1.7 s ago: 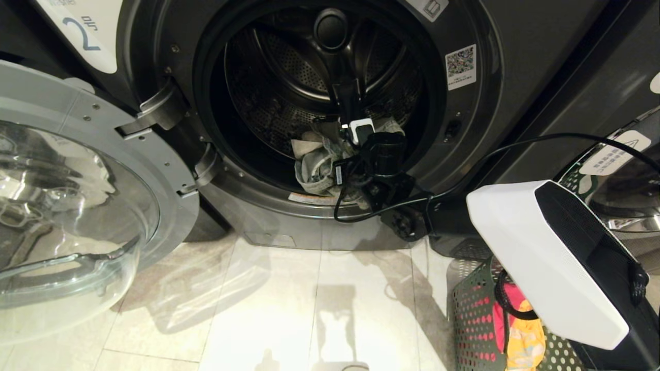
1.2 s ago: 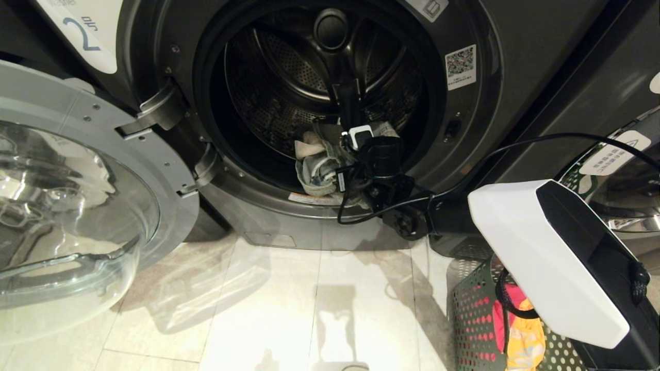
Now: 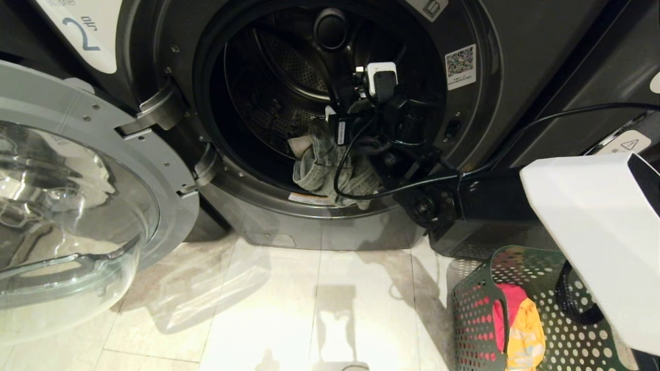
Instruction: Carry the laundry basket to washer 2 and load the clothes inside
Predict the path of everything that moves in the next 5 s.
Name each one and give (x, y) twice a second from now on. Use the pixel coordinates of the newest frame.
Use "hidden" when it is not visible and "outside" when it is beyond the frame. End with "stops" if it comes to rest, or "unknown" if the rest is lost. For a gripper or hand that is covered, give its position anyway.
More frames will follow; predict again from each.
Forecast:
grey denim garment: (335, 157) (338, 156) (340, 155) (342, 155) (342, 153) (342, 153) (342, 153) (342, 153) (342, 154) (342, 153) (343, 132)
robot's right gripper: (356, 109) (347, 156) (354, 164) (352, 194) (352, 186) (344, 158) (360, 133) (367, 176) (366, 196) (363, 193) (358, 150)

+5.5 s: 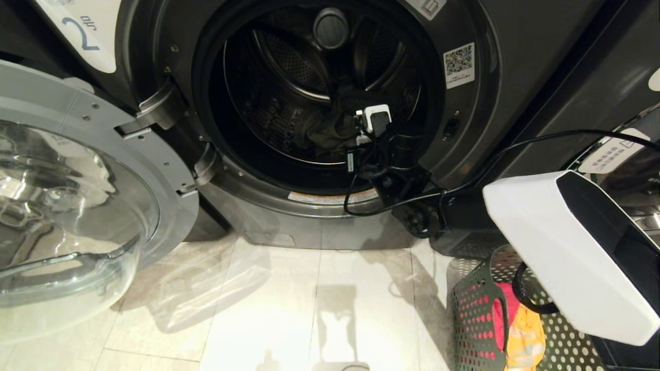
robot's right gripper: (361, 140) (367, 221) (450, 301) (573, 314) (623, 334) (579, 325) (520, 322) (516, 326) (509, 313) (503, 321) (505, 331)

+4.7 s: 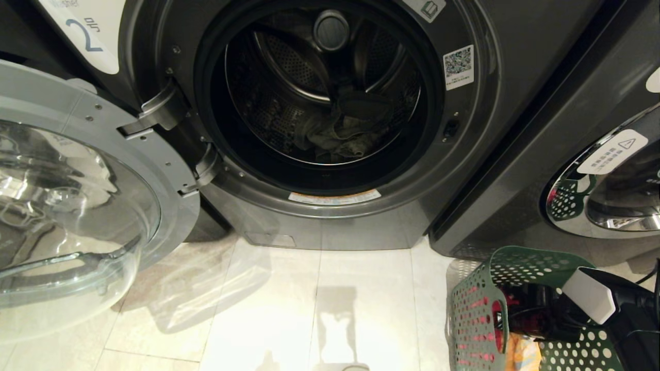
grey denim garment: (349, 126) (349, 126) (349, 126) (349, 126) (349, 126) (349, 126) (349, 126) (350, 126) (353, 126) (361, 128) (372, 130)
red garment: (500, 321) (503, 324) (513, 324) (523, 323) (553, 302) (576, 263) (582, 221) (587, 206) (589, 212) (585, 222) (569, 240)
yellow patterned garment: (521, 343) (523, 348) (542, 347) (563, 345) (597, 324) (617, 282) (624, 243) (625, 228) (626, 232) (622, 240) (608, 248)
robot's right gripper: (504, 324) (507, 338) (520, 326) (555, 321) (622, 311) outside outside outside stops

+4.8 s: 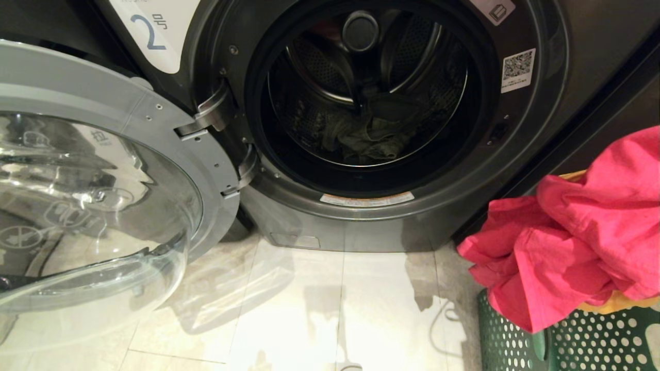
grey denim garment: (372, 130) (372, 130) (392, 134) (465, 145) (491, 150) (491, 150) hidden hidden hidden hidden hidden
red garment: (573, 233) (563, 251) (564, 251) (560, 247) (531, 231) (502, 192) (461, 191) (451, 184) (452, 176) (453, 180) (451, 191)
yellow patterned garment: (613, 248) (602, 246) (602, 245) (599, 256) (582, 250) (549, 202) (492, 200) (478, 184) (480, 160) (486, 157) (486, 168)
robot's right gripper: outside outside outside outside (657, 189) (569, 129) (510, 141) (492, 106) (502, 75) (514, 91) (498, 131)

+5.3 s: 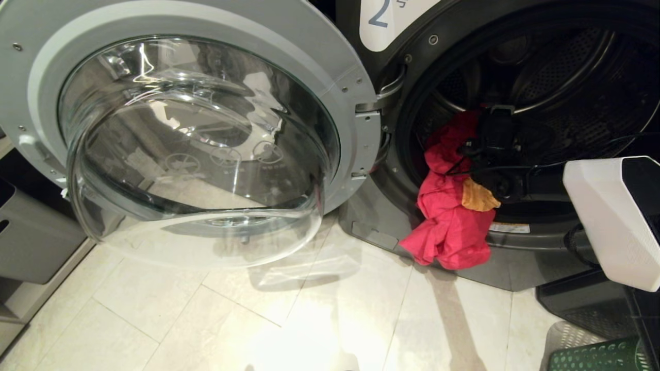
red garment: (451, 197) (451, 196) (452, 195) (453, 195) (454, 195) (454, 195) (454, 195) (454, 194) (454, 192) (453, 182) (454, 161)
yellow patterned garment: (486, 173) (486, 175) (489, 176) (493, 174) (499, 170) (501, 169) (502, 169) (503, 168) (504, 166) (506, 160) (510, 147)
robot's right gripper: (494, 143) (504, 135) (510, 146) (517, 145) (520, 195) (496, 243) (457, 228) (442, 218) (443, 217) (452, 209) (473, 177)

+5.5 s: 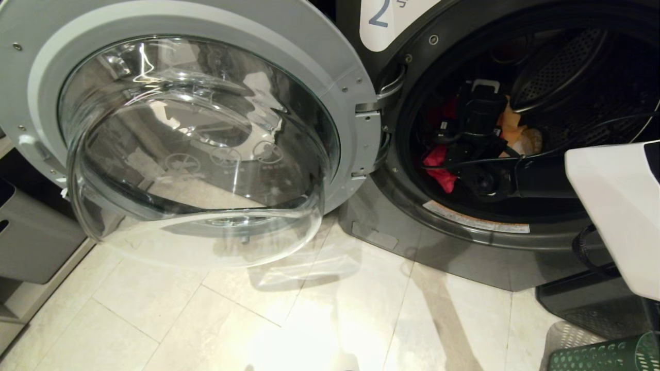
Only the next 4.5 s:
red garment: (456, 139) (470, 127) (465, 128) (459, 136) (459, 142) stops
robot's right gripper: (471, 124) (498, 107) (496, 107) (479, 137) (485, 141) (493, 143) (509, 175) (567, 252) outside outside

